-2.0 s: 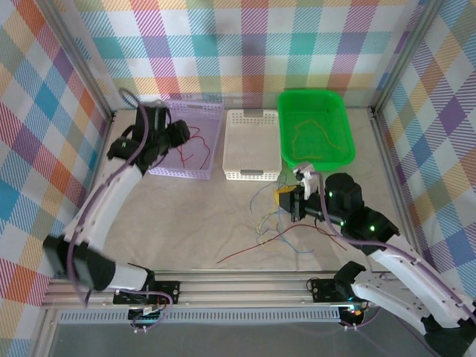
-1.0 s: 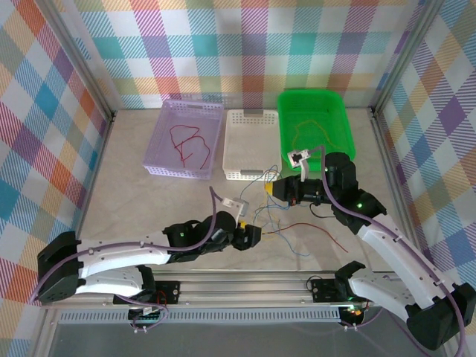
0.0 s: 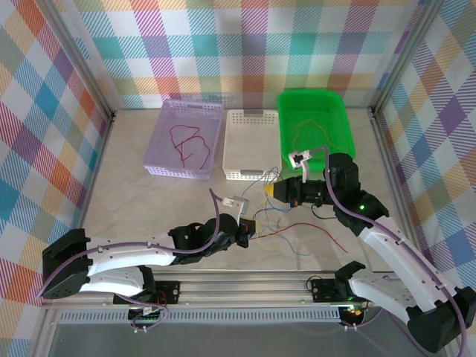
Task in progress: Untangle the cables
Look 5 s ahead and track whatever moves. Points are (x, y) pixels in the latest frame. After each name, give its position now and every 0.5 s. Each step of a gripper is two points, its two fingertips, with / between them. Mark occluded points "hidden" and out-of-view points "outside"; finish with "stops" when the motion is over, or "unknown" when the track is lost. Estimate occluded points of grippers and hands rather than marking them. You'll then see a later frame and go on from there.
red cable: (284, 232) (274, 232) (269, 232) (264, 231) (262, 231) (262, 231) (258, 231) (246, 230) (224, 231) (216, 232) (211, 232)
yellow cable: (265, 208) (252, 208) (246, 208) (240, 208) (239, 208) (238, 208) (235, 208) (219, 209) (182, 212) (175, 211) (174, 211)
blue cable: (263, 185) (261, 187) (256, 194) (251, 202) (245, 205) (242, 204) (245, 204) (253, 203) (270, 195) (294, 172) (290, 150)
blue cable: (267, 209) (253, 211) (245, 210) (237, 209) (235, 209) (233, 208) (231, 208) (221, 207) (193, 206) (183, 208) (179, 209)
blue cable: (277, 228) (266, 228) (260, 227) (253, 227) (251, 227) (250, 227) (248, 227) (235, 226) (199, 227) (192, 228) (190, 228)
robot's left gripper: (254, 222)/(254, 222) (235, 218)/(235, 218) (221, 217)/(221, 217) (228, 216)/(228, 216) (231, 215)/(231, 215) (232, 215)/(232, 215) (233, 214)/(233, 214) (209, 210)/(209, 210) (170, 214)/(170, 214) (158, 216)/(158, 216) (168, 218)/(168, 218)
robot's right gripper: (267, 187)/(267, 187) (272, 185)/(273, 185) (274, 190)/(281, 189) (248, 212)/(252, 209) (239, 220)/(244, 218) (235, 217)/(240, 216) (234, 214)/(235, 214) (252, 207)/(252, 207) (291, 195)/(291, 195) (308, 162)/(308, 162) (295, 136)/(295, 136)

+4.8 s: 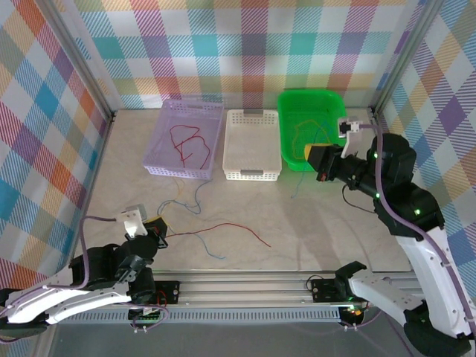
red cable: (210, 232) (212, 231) (219, 230) (220, 230) (220, 230) (222, 229) (226, 228) (230, 227) (235, 226) (240, 225) (247, 224)
yellow cable: (170, 210) (180, 212) (189, 213) (192, 213) (194, 213) (197, 213) (202, 212) (207, 212) (212, 211) (218, 210) (225, 207)
blue cable: (308, 158) (263, 138) (259, 141) (251, 142) (252, 146) (250, 146) (247, 147) (247, 148) (251, 148) (256, 148) (258, 148)
blue cable: (176, 209) (184, 210) (189, 210) (192, 212) (194, 212) (197, 212) (201, 211) (205, 210) (209, 209) (213, 208) (220, 206)
blue cable: (188, 228) (192, 228) (198, 226) (193, 227) (193, 228) (194, 228) (198, 228) (203, 228) (209, 228) (214, 227) (220, 227)
robot's left gripper: (162, 217)/(162, 217) (174, 220)/(174, 220) (182, 223)/(182, 223) (185, 225)/(185, 225) (187, 225)/(187, 225) (191, 225)/(191, 225) (197, 223)/(197, 223) (200, 221)/(200, 221) (202, 221)/(202, 221) (208, 215)/(208, 215) (219, 211)/(219, 211)
robot's right gripper: (306, 147)/(306, 147) (277, 126)/(277, 126) (260, 120)/(260, 120) (254, 123)/(254, 123) (250, 132)/(250, 132) (252, 140)/(252, 140) (253, 140)/(253, 140) (252, 143)/(257, 144) (252, 129)/(263, 130) (247, 167)/(257, 166) (240, 227)/(246, 221)

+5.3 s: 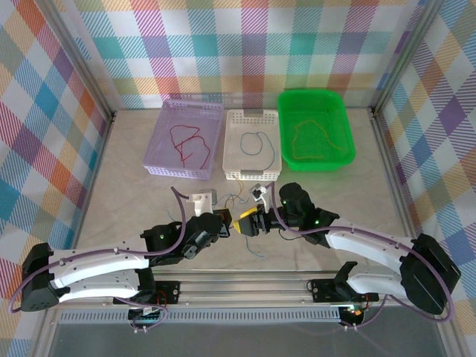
red cable: (253, 224) (257, 223) (256, 228) (258, 226) (259, 225) (259, 225) (259, 225) (259, 225) (274, 218) (277, 217) (277, 217)
yellow cable: (232, 205) (235, 204) (234, 214) (241, 209) (243, 207) (246, 205) (248, 204) (251, 202) (264, 194) (256, 192) (252, 194)
blue cable: (227, 205) (230, 205) (237, 213) (243, 211) (245, 209) (247, 208) (249, 206) (251, 205) (264, 196) (259, 197) (257, 198)
blue cable: (224, 228) (227, 228) (237, 228) (241, 225) (241, 223) (241, 223) (242, 222) (242, 222) (257, 216) (257, 218) (257, 220)
robot's left gripper: (228, 210)/(228, 210) (230, 209)/(230, 209) (218, 207)/(225, 207) (215, 216)/(226, 216) (227, 222)/(238, 222) (234, 221)/(244, 222) (238, 221)/(240, 222) (236, 220)/(236, 220) (227, 223)/(232, 223) (236, 226)/(247, 229) (248, 224)/(260, 228)
robot's right gripper: (234, 224)/(241, 218) (235, 223)/(236, 222) (246, 216)/(246, 216) (252, 196)/(252, 196) (252, 194)/(252, 194) (251, 196)/(251, 196) (251, 196)/(251, 196) (268, 180)/(268, 180) (278, 164)/(278, 164) (264, 172)/(264, 172) (258, 177)/(258, 177)

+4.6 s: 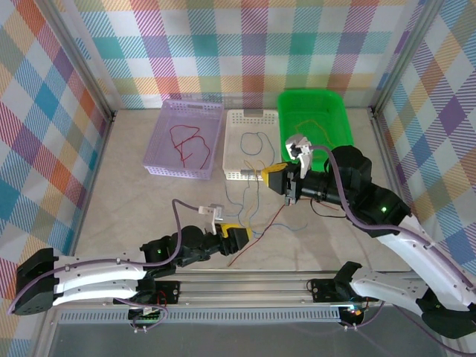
yellow cable: (253, 192) (252, 195) (252, 196) (251, 197) (258, 191) (268, 180) (282, 170) (304, 161) (319, 158) (328, 152) (335, 146)
blue cable: (257, 197) (257, 199) (257, 199) (257, 200) (246, 198) (229, 195) (212, 193) (185, 193) (155, 199) (155, 199) (164, 197)
blue cable: (257, 219) (257, 220) (257, 220) (255, 221) (252, 222) (247, 224) stops
robot's left gripper: (240, 227)/(250, 230) (247, 222)/(260, 227) (250, 215)/(266, 220) (245, 208)/(261, 212) (254, 210)/(254, 210) (222, 212)/(222, 212) (167, 212)/(167, 212) (137, 210)/(137, 210) (118, 209)/(118, 209) (102, 202)/(102, 202) (140, 196)/(140, 196)
robot's right gripper: (262, 172)/(262, 172) (257, 178)/(257, 178) (257, 179)/(257, 179) (259, 182)/(259, 182) (264, 178)/(264, 178) (301, 154)/(301, 154) (324, 158)/(324, 158) (337, 160)/(337, 160) (347, 153)/(347, 153) (355, 155)/(355, 155) (357, 129)/(357, 129)

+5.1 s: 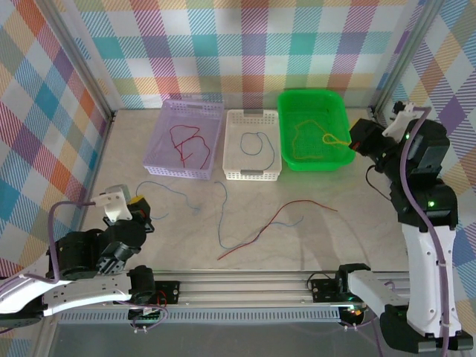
yellow cable: (336, 144) (333, 122) (327, 110) (317, 109) (309, 127) (307, 140) (309, 145) stops
blue cable: (165, 197) (189, 208) (202, 210) (210, 211) (213, 213) (214, 215) (216, 216) (216, 217) (216, 215) (215, 211) (218, 201)
robot's left gripper: (144, 196)/(144, 196) (172, 202)/(172, 202) (187, 205)/(187, 205) (195, 208)/(195, 208) (200, 212)/(200, 212) (201, 216)/(201, 216) (203, 218)/(203, 218) (204, 219)/(204, 219) (206, 218)/(206, 218) (206, 210)/(206, 210) (208, 206)/(208, 206)
robot's right gripper: (356, 121)/(356, 121) (356, 79)/(356, 79) (344, 44)/(344, 44) (326, 46)/(326, 46) (314, 101)/(314, 101) (308, 125)/(308, 125) (305, 137)/(311, 140) (303, 138)/(313, 143) (301, 131)/(321, 143) (309, 125)/(330, 137) (318, 153)/(341, 166)

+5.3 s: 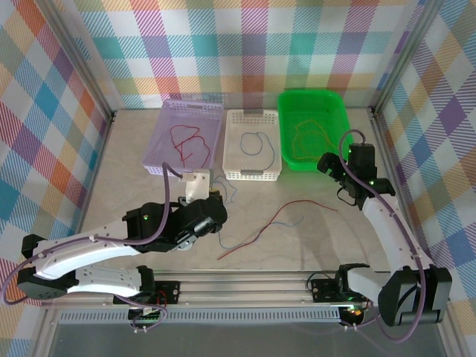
blue cable: (221, 191) (250, 163) (273, 127) (272, 116) (267, 130) (263, 143) (260, 149) (253, 150) stops
robot's left gripper: (215, 192)/(215, 192) (237, 148)/(237, 148) (253, 94)/(253, 94) (261, 75)/(261, 75) (262, 96)/(262, 96) (248, 128)/(248, 128) (245, 140)/(245, 140) (230, 141)/(234, 142) (230, 125)/(247, 127) (199, 132)/(228, 133) (184, 149)/(214, 149)
robot's right gripper: (325, 162)/(349, 175) (329, 169)/(352, 183) (326, 177)/(349, 189) (324, 180)/(347, 191) (322, 181)/(344, 192) (320, 183)/(341, 193) (318, 184)/(340, 193) (318, 184)/(340, 194) (317, 186)/(339, 198) (337, 172)/(354, 192) (347, 157)/(353, 181)

